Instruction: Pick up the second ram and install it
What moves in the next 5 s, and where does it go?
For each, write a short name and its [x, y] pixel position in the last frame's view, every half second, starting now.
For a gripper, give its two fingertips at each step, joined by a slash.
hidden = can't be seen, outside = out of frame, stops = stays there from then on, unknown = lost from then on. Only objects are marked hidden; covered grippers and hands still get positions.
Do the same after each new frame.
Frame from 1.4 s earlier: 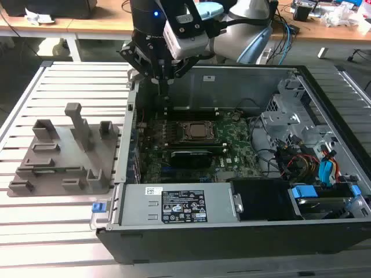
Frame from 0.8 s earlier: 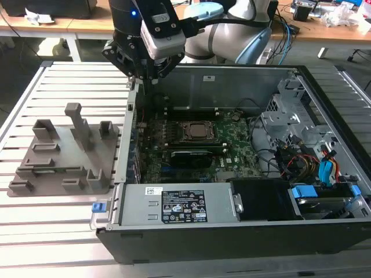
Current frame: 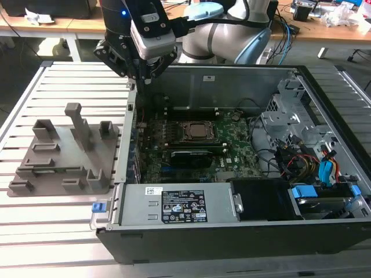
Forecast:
gripper: [141, 101]/[141, 101] [132, 101]/[132, 101] [125, 102]/[125, 102] [117, 102]/[116, 102] [106, 102]/[106, 102] [97, 102]/[97, 102] [92, 103]/[92, 103] [83, 103]/[82, 103] [77, 103]/[77, 103] [70, 103]/[70, 103] [63, 103]/[62, 103]

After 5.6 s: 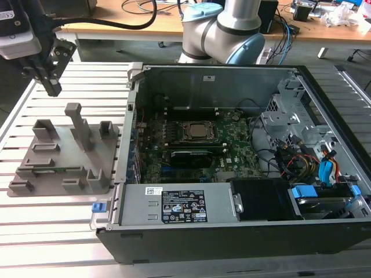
gripper: [55, 104]/[55, 104] [48, 104]/[48, 104] [42, 104]/[42, 104] [35, 105]/[34, 105] [31, 109]/[31, 109] stops

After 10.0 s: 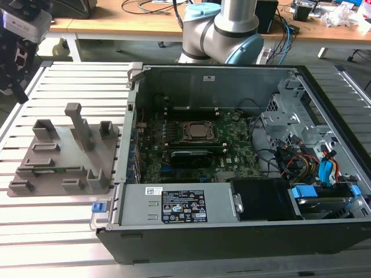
gripper: [25, 111]/[24, 111] [24, 111]/[24, 111] [24, 111]/[24, 112] [24, 111]/[24, 112] [23, 112]/[23, 112] [23, 112]/[23, 112] [23, 112]/[23, 113] [23, 112]/[22, 113] [22, 113]/[22, 113] [22, 113]/[22, 113] [25, 107]/[19, 118]

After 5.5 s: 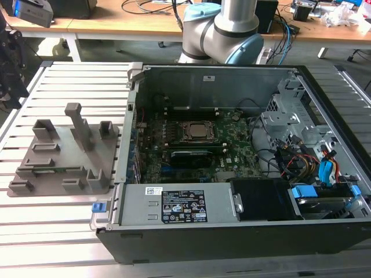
gripper: [26, 108]/[19, 118] [28, 111]/[22, 122] [29, 113]/[23, 124] [30, 115]/[24, 126] [31, 117]/[26, 128] [32, 118]/[27, 129] [33, 121]/[28, 131] [35, 123]/[29, 133] [36, 125]/[31, 135] [38, 129]/[33, 139] [40, 131]/[35, 141]

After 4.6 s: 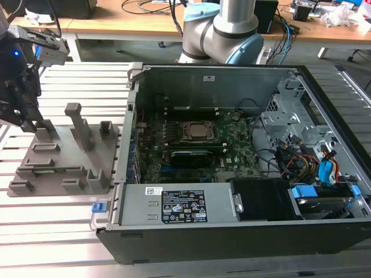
gripper: [39, 129]/[34, 140] [40, 131]/[35, 141] [42, 134]/[37, 144] [43, 136]/[38, 146] [44, 138]/[40, 148] [45, 140]/[41, 150] [47, 142]/[42, 152] [48, 144]/[43, 154] [49, 146]/[45, 156] [50, 147]/[46, 157] [51, 149]/[47, 158]

